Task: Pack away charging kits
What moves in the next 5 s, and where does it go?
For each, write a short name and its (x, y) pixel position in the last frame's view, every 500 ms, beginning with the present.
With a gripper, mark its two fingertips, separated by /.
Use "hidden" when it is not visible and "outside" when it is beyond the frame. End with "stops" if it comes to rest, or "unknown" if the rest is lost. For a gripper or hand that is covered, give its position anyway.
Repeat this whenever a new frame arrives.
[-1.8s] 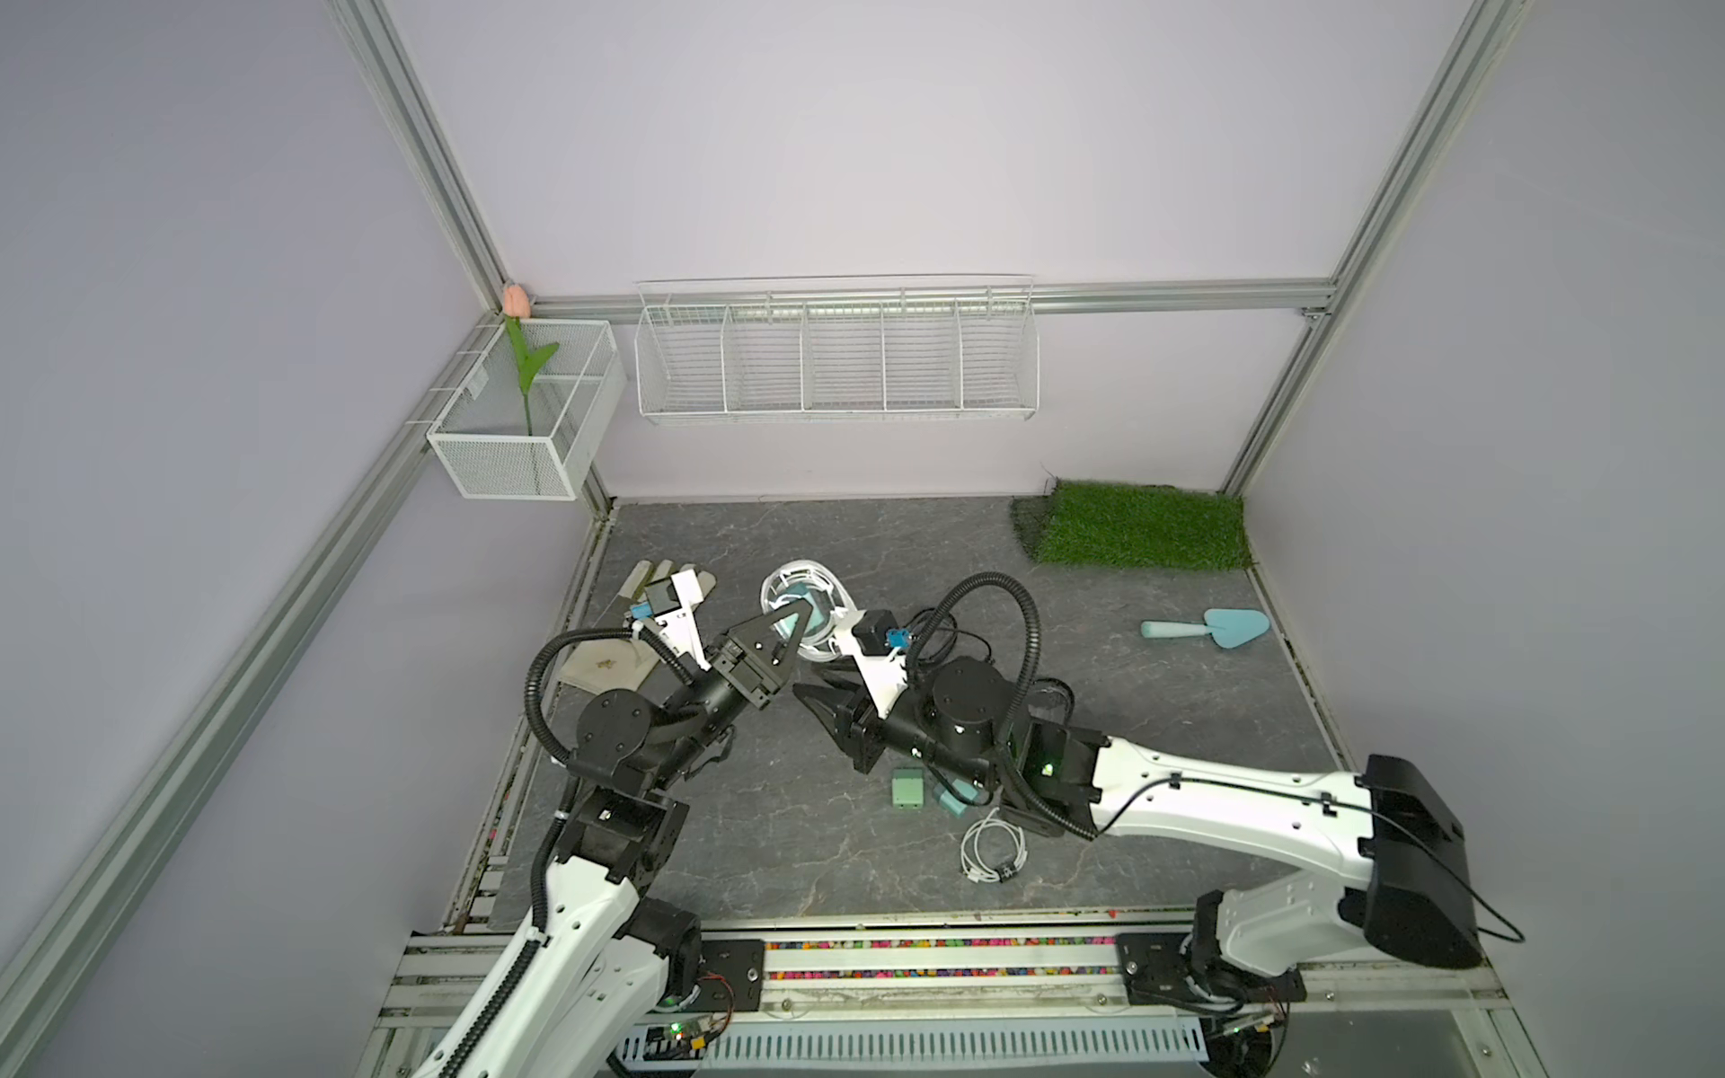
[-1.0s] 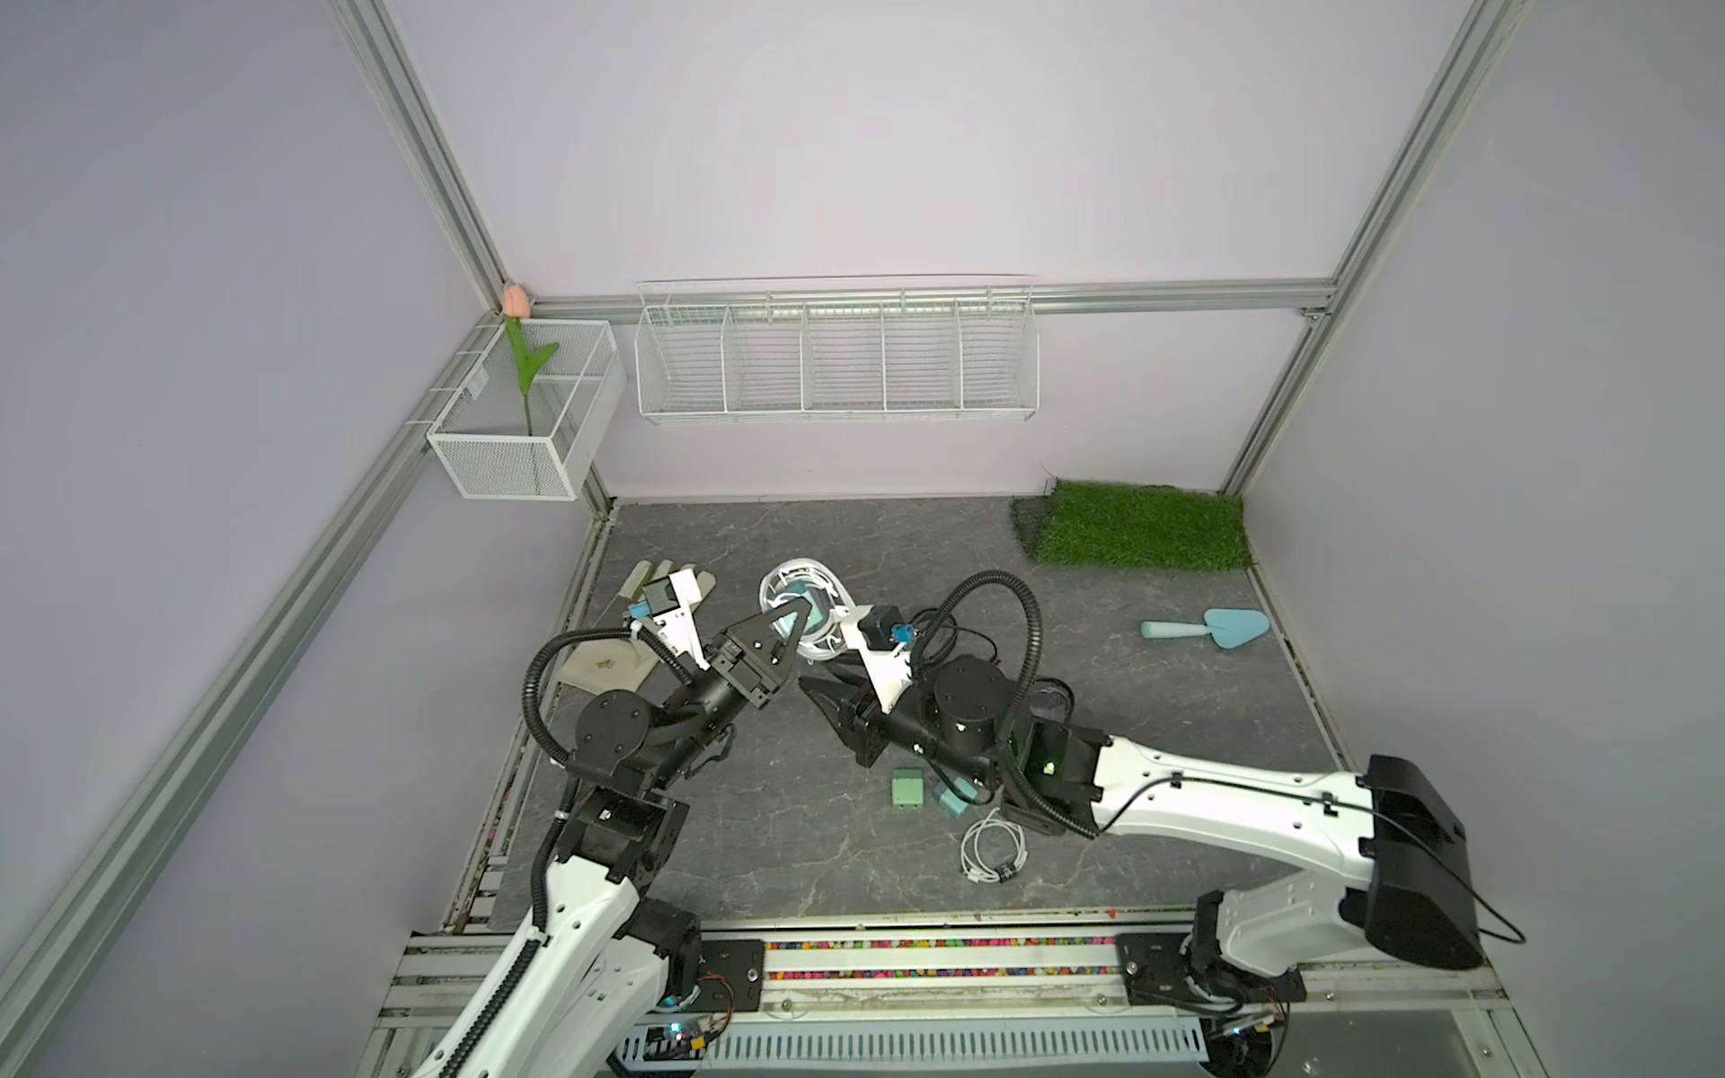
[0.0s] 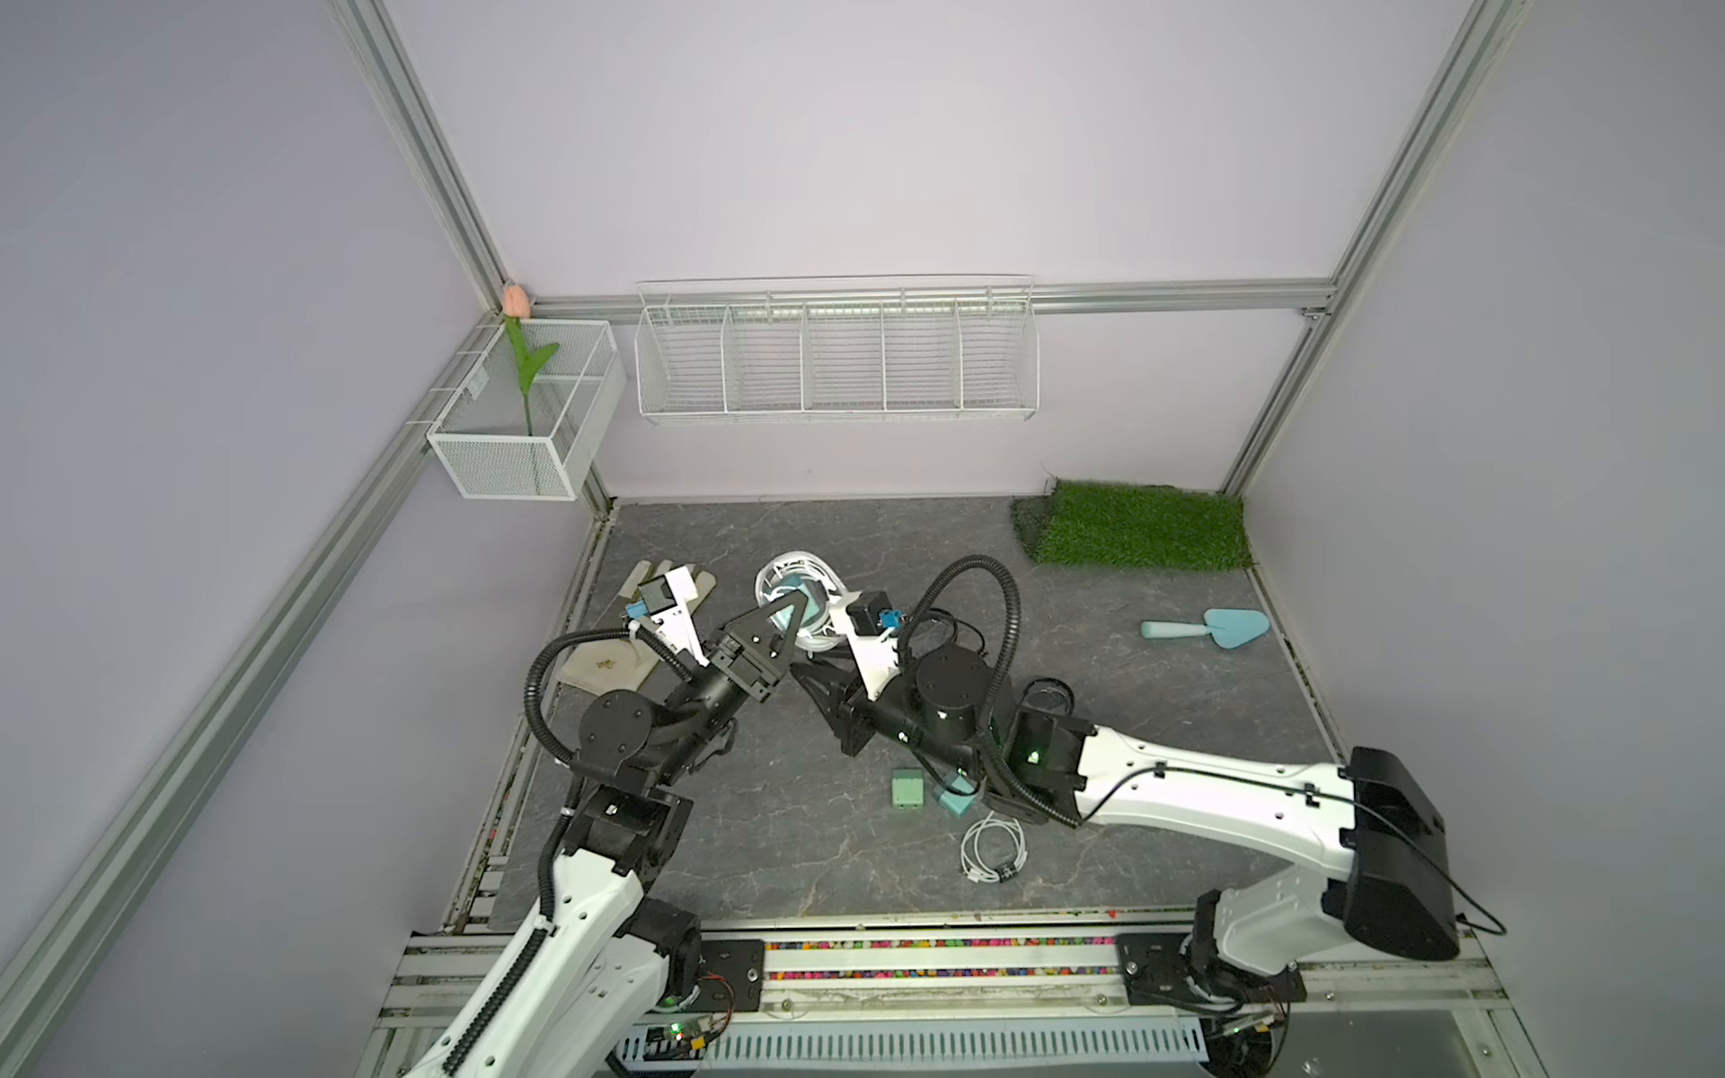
robot's right gripper: (792, 666)/(806, 653) (781, 661)/(800, 647) (782, 658)/(800, 645) (779, 651)/(797, 640) (784, 646)/(795, 640) (785, 645)/(787, 644) (842, 626)/(844, 625) (796, 663)/(814, 648) (786, 662)/(806, 645) (783, 676)/(805, 656) (772, 672)/(794, 652)

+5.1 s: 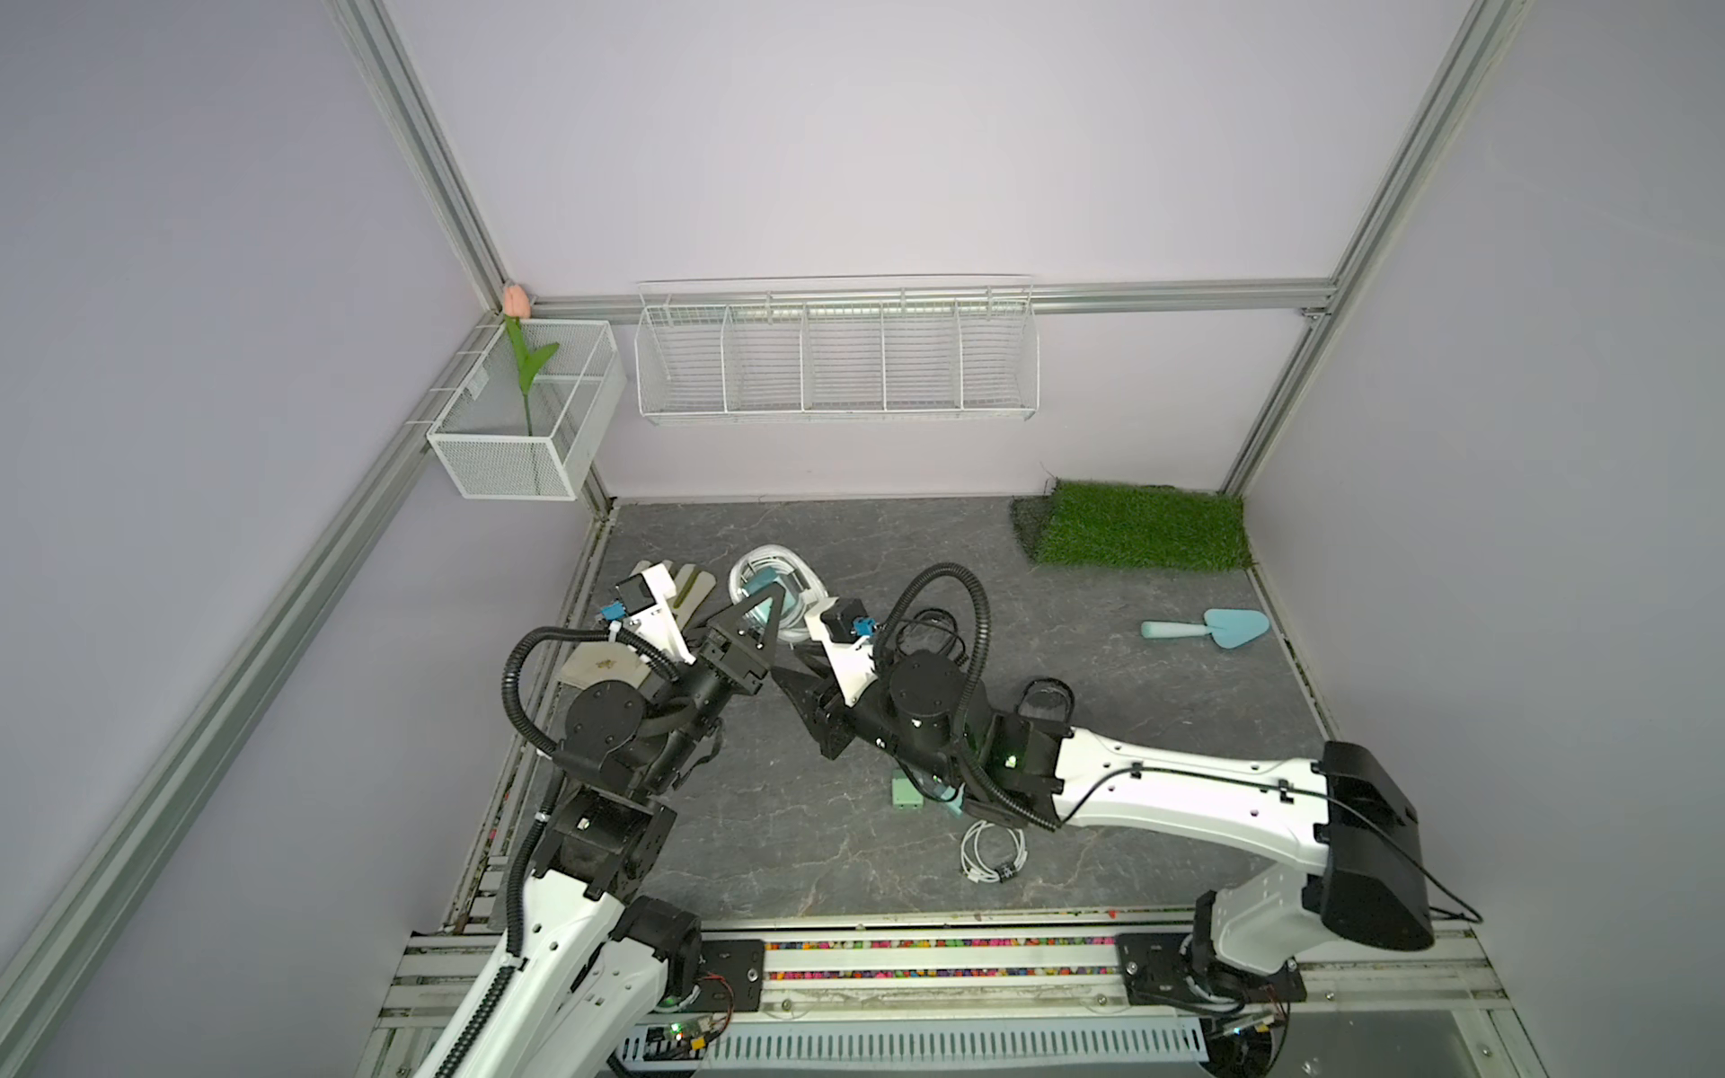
clear pouch with white cable and teal charger: (776, 593) (776, 591) (776, 589) (776, 589) (789, 593) (821, 600) (858, 621) (895, 647) (922, 631) (927, 593) (921, 587)
robot's left gripper: (763, 590)/(776, 587) (765, 587)/(778, 584) (764, 587)/(777, 585) (765, 586)/(776, 583) (769, 600)/(782, 597) (799, 597)/(811, 597) (850, 619)/(861, 628) (891, 643)/(900, 657) (916, 624)/(924, 639) (938, 573)/(941, 596) (922, 575)/(919, 602)
robot's right gripper: (772, 671)/(794, 651) (772, 656)/(790, 641) (779, 649)/(790, 640) (784, 642)/(787, 640) (806, 652)/(808, 651) (863, 645)/(866, 643) (914, 647)/(916, 645) (939, 638)/(941, 635) (970, 624)/(972, 622) (982, 576)/(983, 574) (965, 570)/(966, 568)

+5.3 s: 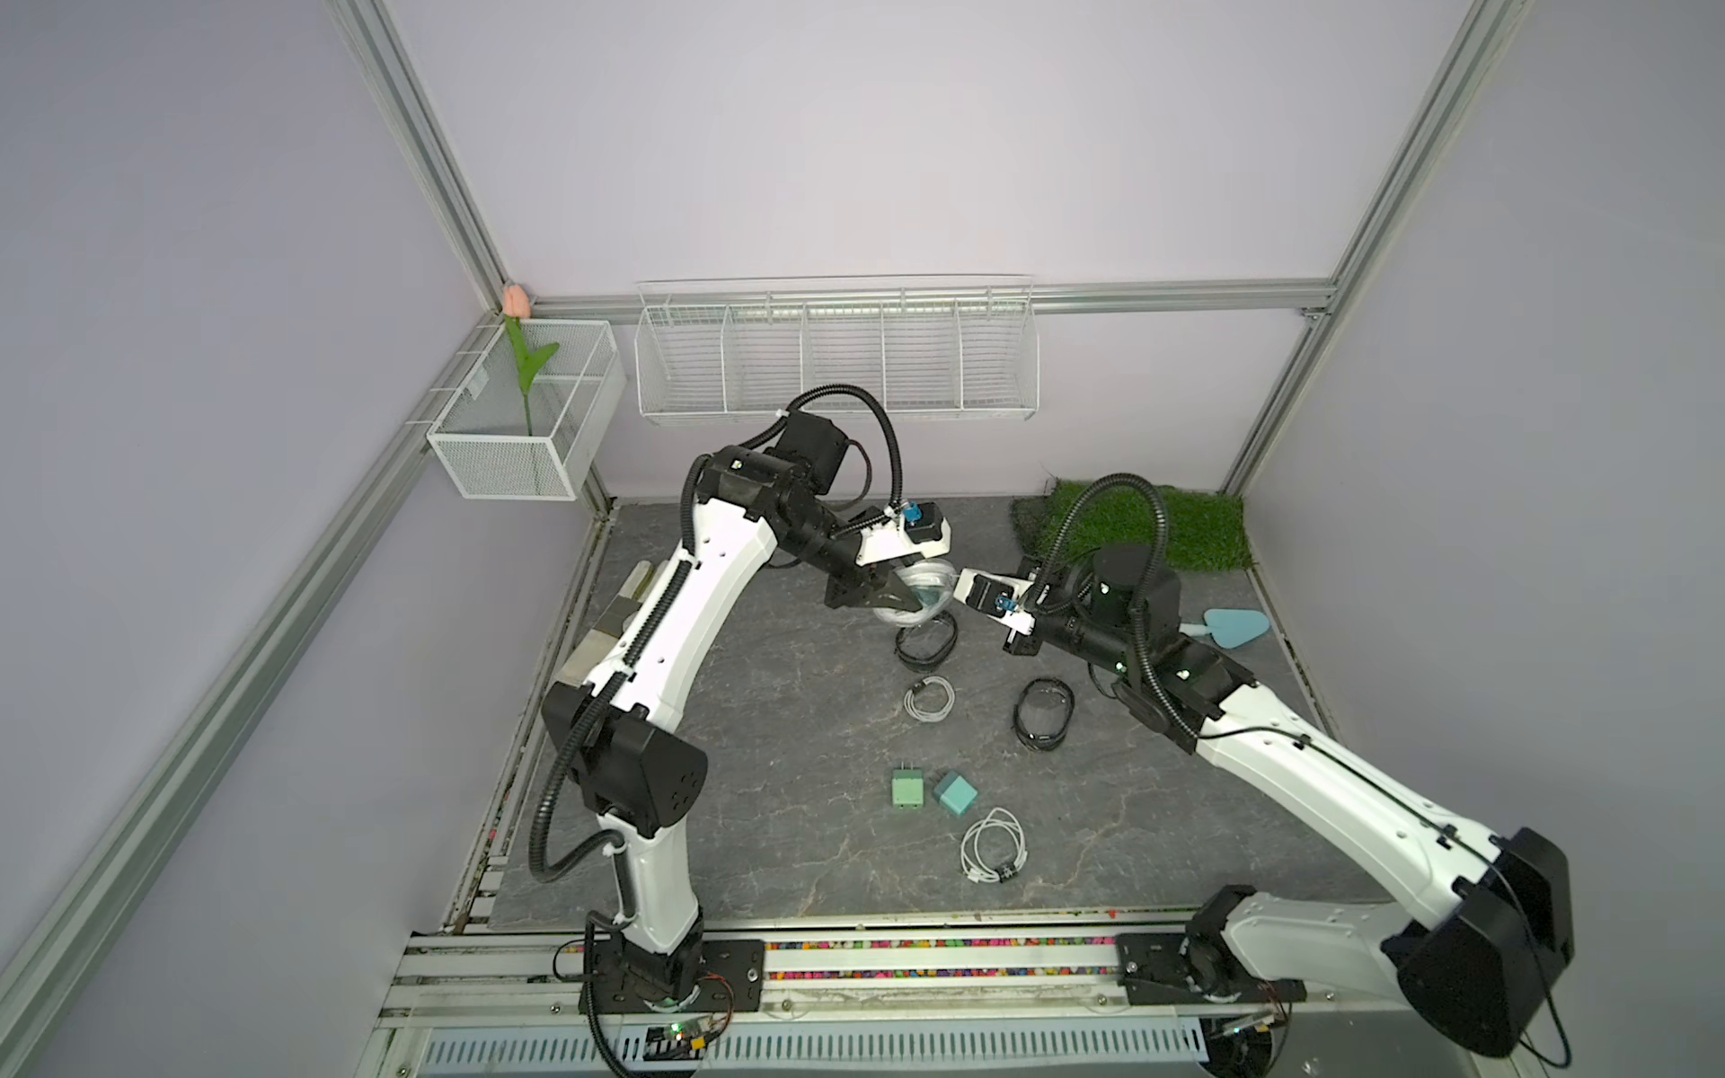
clear pouch with white cable and teal charger: (916, 590) (916, 590) (914, 614) (906, 596) (916, 592) (917, 592) (917, 592) (922, 576) (924, 561) (914, 547) (920, 545)
robot's left gripper: (922, 585)/(919, 609) (929, 586)/(926, 609) (922, 603)/(919, 624) (915, 586)/(912, 608) (933, 586)/(928, 612) (930, 581)/(926, 608) (927, 576)/(920, 619) (934, 556)/(927, 609) (926, 531)/(923, 581) (932, 528)/(929, 579) (926, 524)/(924, 566)
robot's right gripper: (963, 574)/(964, 571) (964, 571)/(965, 569) (989, 522)/(991, 519) (1003, 560)/(1050, 493) (945, 588)/(970, 516) (926, 615)/(939, 553) (924, 596)/(928, 577) (937, 573)/(938, 568) (944, 558)/(945, 552) (935, 546)/(937, 541) (941, 540)/(943, 535)

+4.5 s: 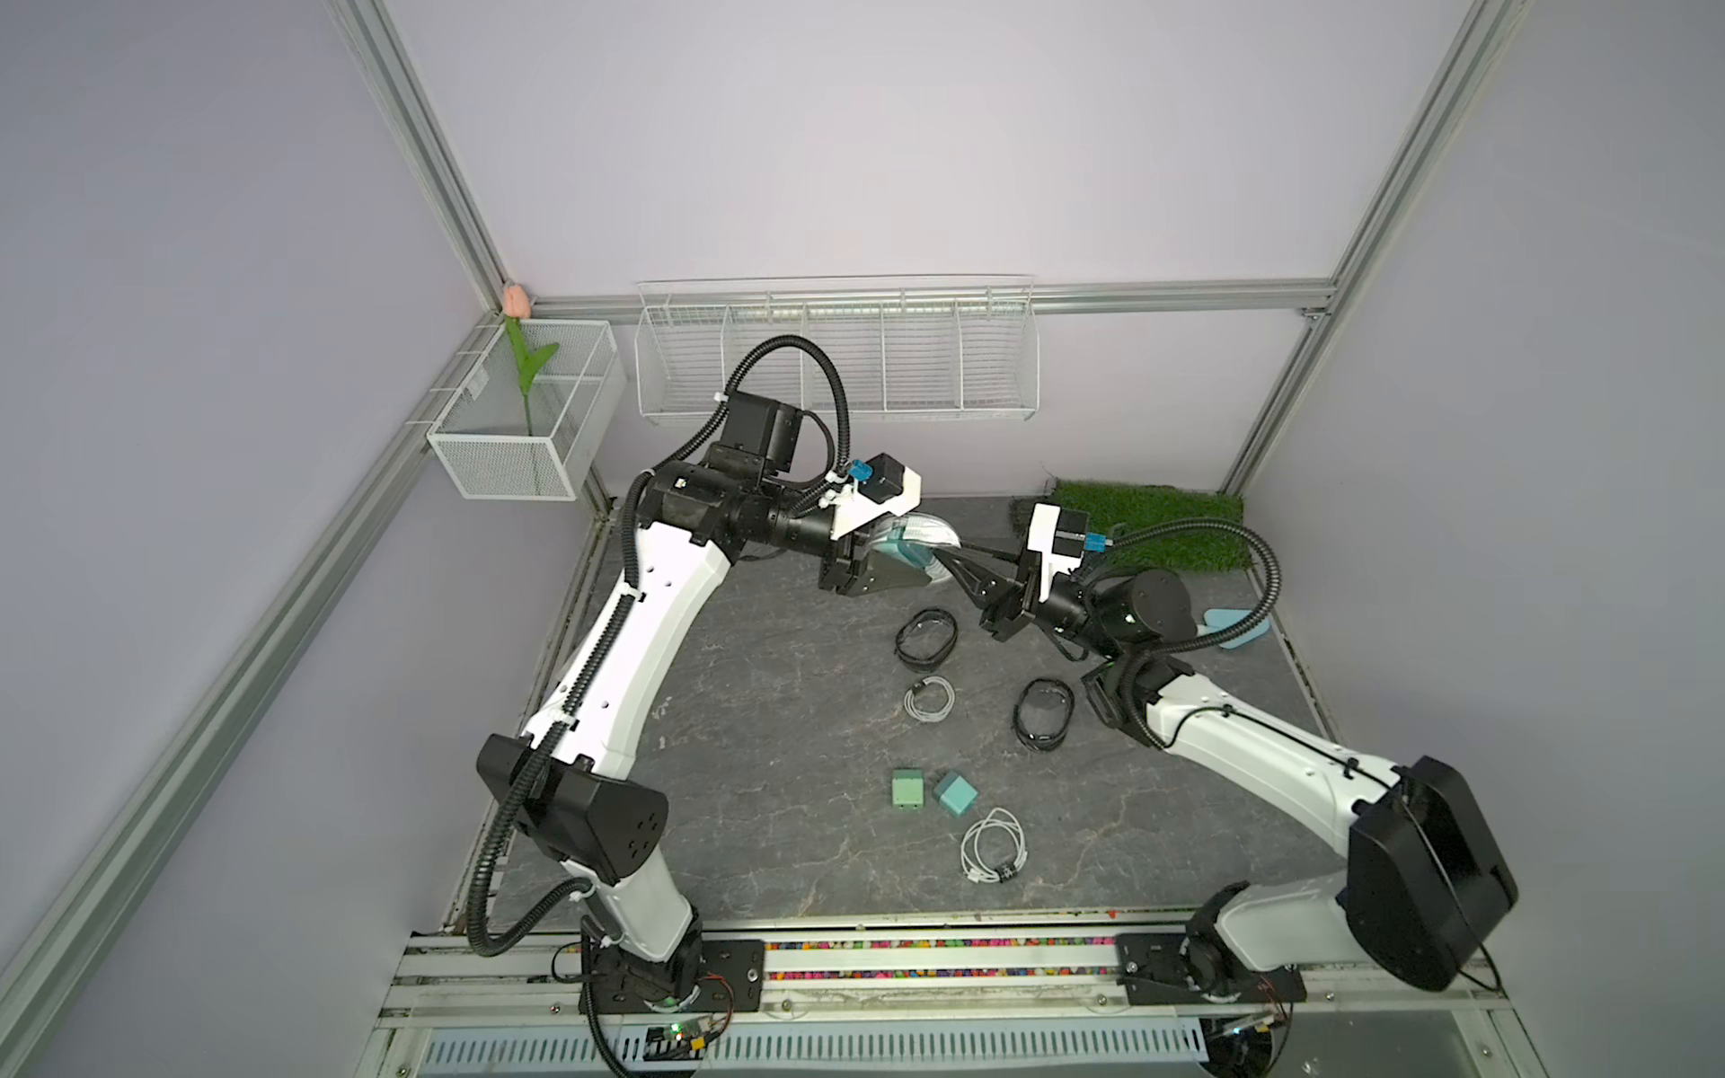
robot's left gripper: (932, 528)/(929, 579) (926, 524)/(924, 566) (920, 540)/(919, 566) (918, 545)/(912, 571) (916, 537)/(915, 561) (915, 527)/(915, 551) (913, 523)/(914, 546) (913, 524)/(914, 547) (910, 528)/(910, 552) (924, 544)/(923, 567) (924, 555)/(923, 577)
robot's right gripper: (935, 546)/(937, 541) (941, 540)/(943, 535) (962, 572)/(994, 519) (958, 606)/(970, 582) (930, 577)/(950, 553) (941, 556)/(960, 538) (942, 546)/(954, 535) (948, 539)/(960, 529) (951, 533)/(953, 530) (972, 549)/(973, 547) (979, 549)/(980, 547)

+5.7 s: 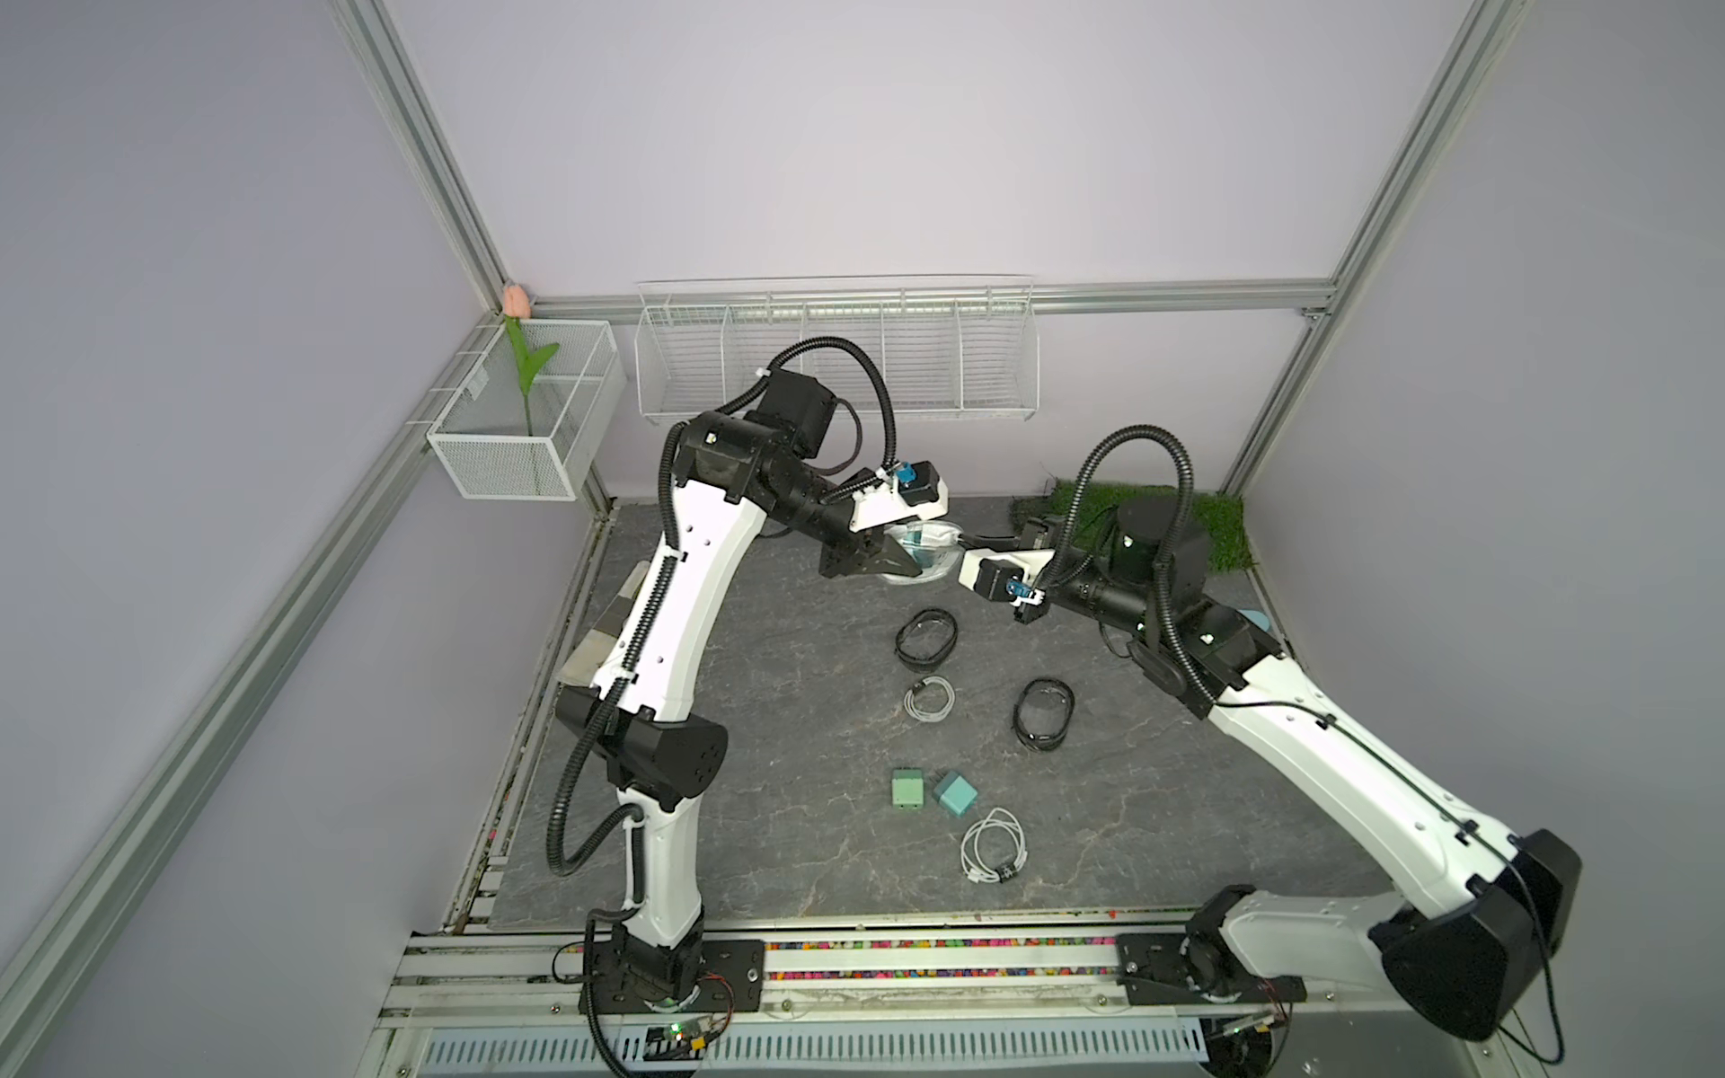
clear pouch with white cable and teal charger: (922, 552) (924, 547) (922, 544) (936, 579) (950, 622) (891, 580) (796, 524) (782, 552) (786, 587) (784, 604) (784, 604)
robot's left gripper: (924, 549)/(922, 572) (925, 542)/(923, 566) (922, 541)/(920, 565) (935, 588)/(930, 611) (953, 619)/(946, 644) (943, 611)/(938, 636) (772, 536)/(785, 530) (783, 560)/(792, 548) (782, 622)/(815, 586) (711, 597)/(757, 552) (744, 598)/(803, 573)
robot's right gripper: (959, 539)/(960, 536) (979, 533)/(979, 530) (967, 525)/(967, 522) (982, 582)/(982, 580) (986, 614)/(986, 612) (968, 621)/(957, 573) (996, 422)/(1059, 352) (1029, 473)/(1091, 473) (1007, 530)/(1068, 531) (1015, 544)/(1071, 544) (1027, 526)/(1082, 538)

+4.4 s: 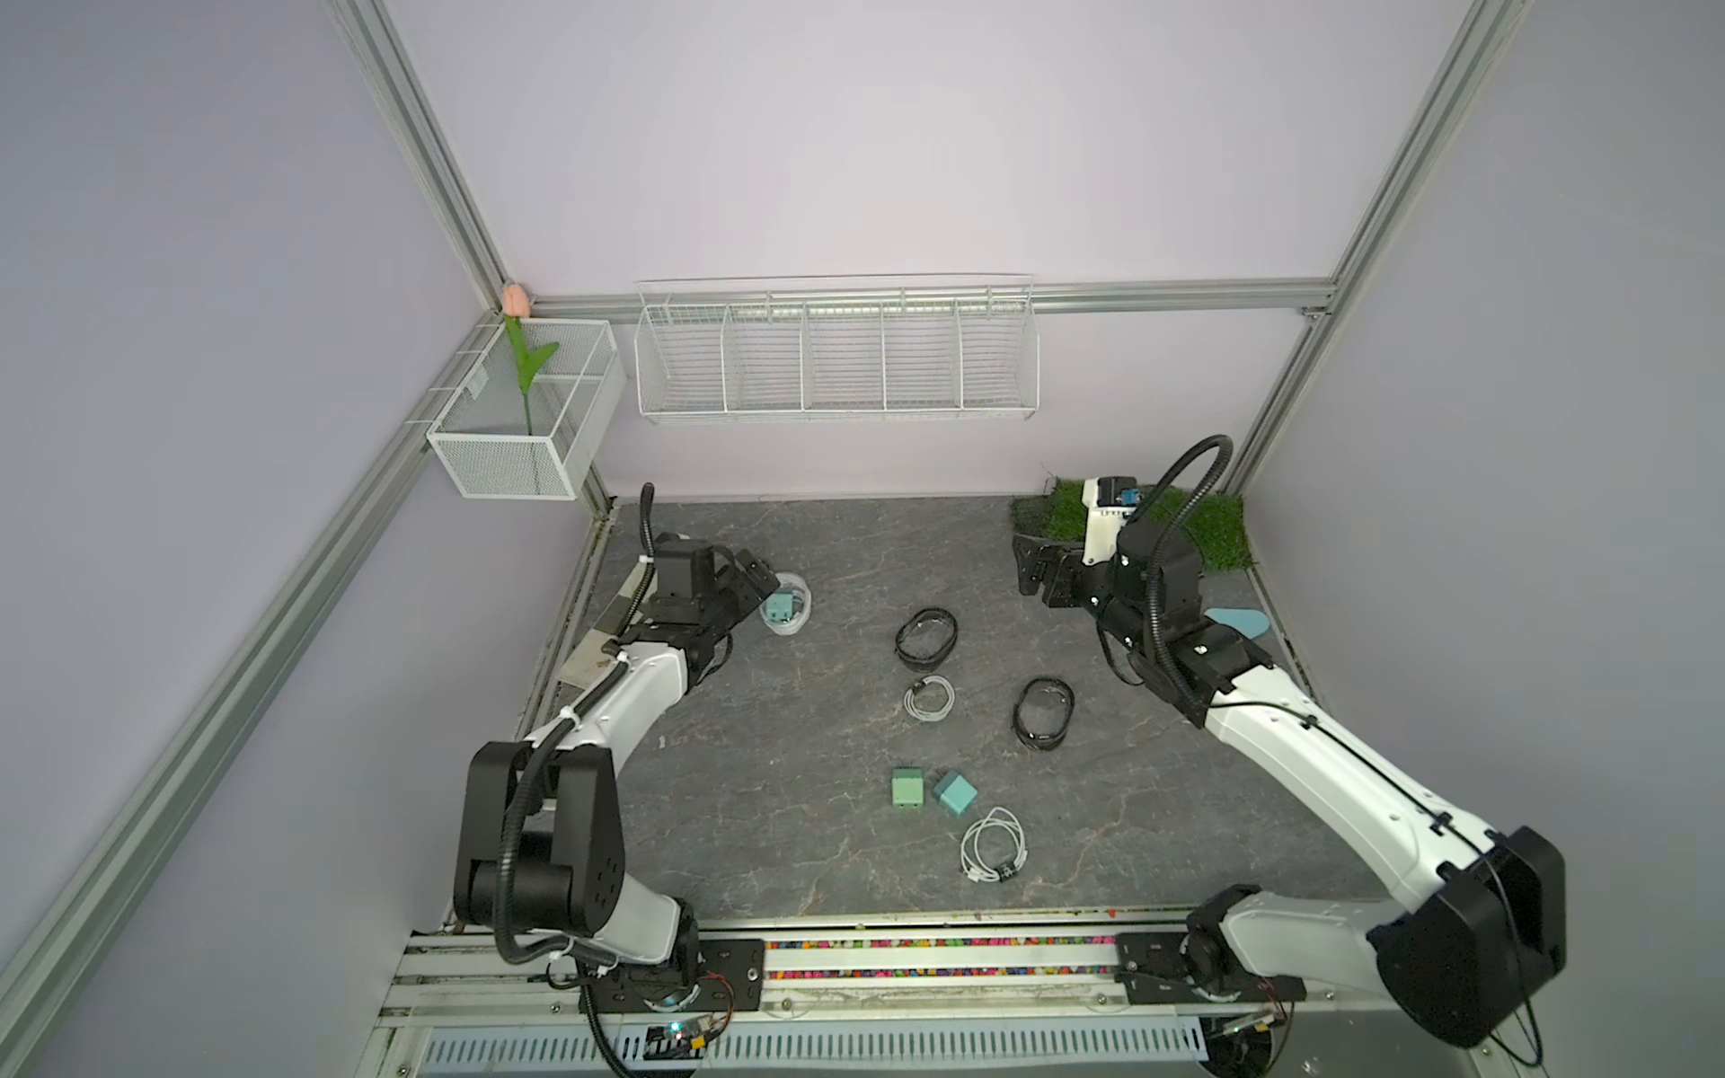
coiled black cable: (924, 639) (924, 639) (924, 639) (924, 639) (924, 639) (924, 639) (901, 637) (862, 642) (845, 646) stops
robot's left gripper: (722, 608)/(768, 567) (722, 643)/(776, 609) (893, 589)/(957, 603) (920, 632)/(967, 660) (937, 640)/(952, 649) (926, 628)/(957, 648) (927, 630)/(930, 631) (867, 630)/(870, 631) (846, 633)/(848, 633) stops
robot's right gripper: (1015, 540)/(1074, 540) (1023, 530)/(1077, 541) (1086, 584)/(1143, 607) (1098, 602)/(1156, 627) (1093, 605)/(1151, 628) (1089, 604)/(1147, 627) (1052, 602)/(1113, 618) (950, 642)/(1003, 646) (931, 668)/(976, 668) (935, 685)/(970, 683) (942, 689)/(962, 688)

